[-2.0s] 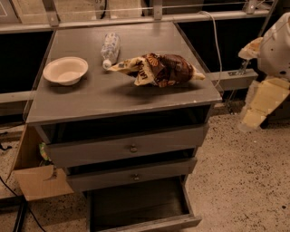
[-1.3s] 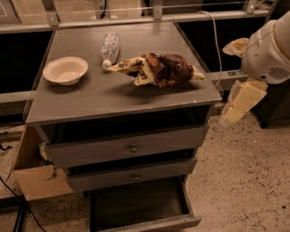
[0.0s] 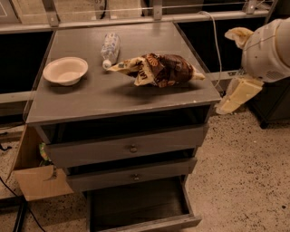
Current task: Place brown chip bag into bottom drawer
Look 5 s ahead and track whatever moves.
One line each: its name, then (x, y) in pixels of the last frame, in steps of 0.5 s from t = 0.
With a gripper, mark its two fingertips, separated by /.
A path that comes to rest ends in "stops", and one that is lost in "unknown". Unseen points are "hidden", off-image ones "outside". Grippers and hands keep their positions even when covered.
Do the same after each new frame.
robot gripper: (218, 111)/(226, 35) (213, 107)/(218, 31) (205, 103)/(210, 29) (196, 98)/(199, 28) (188, 96)/(189, 30) (179, 94)/(180, 32) (170, 94)/(172, 33) (164, 93)/(166, 34) (160, 91)/(162, 40) (158, 87)/(160, 47) (159, 80)/(161, 53)

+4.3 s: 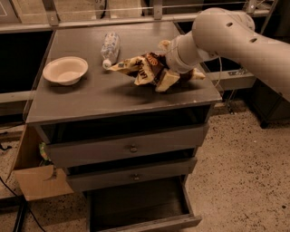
brown chip bag: (158, 69) (158, 68) (157, 68) (160, 66) (168, 62) (177, 64) (189, 73) (194, 87) (191, 102) (189, 117) (186, 129)
robot gripper: (158, 90)/(160, 44) (159, 83)/(161, 51) (159, 76)/(161, 58) (162, 73)/(164, 56) (170, 70)/(172, 52) (181, 72)/(182, 52) (194, 82)/(195, 59) (199, 97)/(200, 72) (196, 111)/(197, 88) (193, 125)/(194, 104) (190, 137)/(191, 117)

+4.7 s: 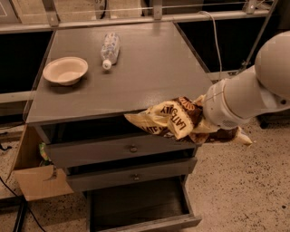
brown chip bag: (188, 122) (185, 133) (182, 145) (179, 156) (178, 160) (178, 171) (176, 181) (173, 192) (171, 195) (171, 194) (172, 193)
robot gripper: (192, 130)/(193, 109) (189, 140)/(190, 121) (186, 151)/(187, 134) (183, 162)/(184, 146) (183, 166)/(184, 150) (183, 177)/(183, 162) (181, 187)/(181, 172) (179, 196)/(178, 182) (177, 199)/(176, 186) (177, 198)/(176, 185) (178, 197)/(175, 184)

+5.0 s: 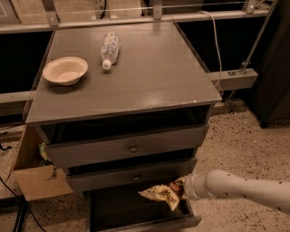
brown chip bag: (172, 193) (172, 193) (171, 194) (169, 195) (164, 198) (163, 198) (159, 199) (155, 200) (150, 201) (146, 200) (145, 200)
robot gripper: (178, 197)/(175, 184) (178, 197)/(175, 184) (177, 197)/(174, 185) (175, 198)/(172, 186) (169, 200)/(167, 189) (169, 201)/(166, 190) (165, 201)/(163, 191) (161, 201)/(158, 191) (155, 202)/(153, 192) (152, 201)/(149, 191) (150, 202)/(148, 190)

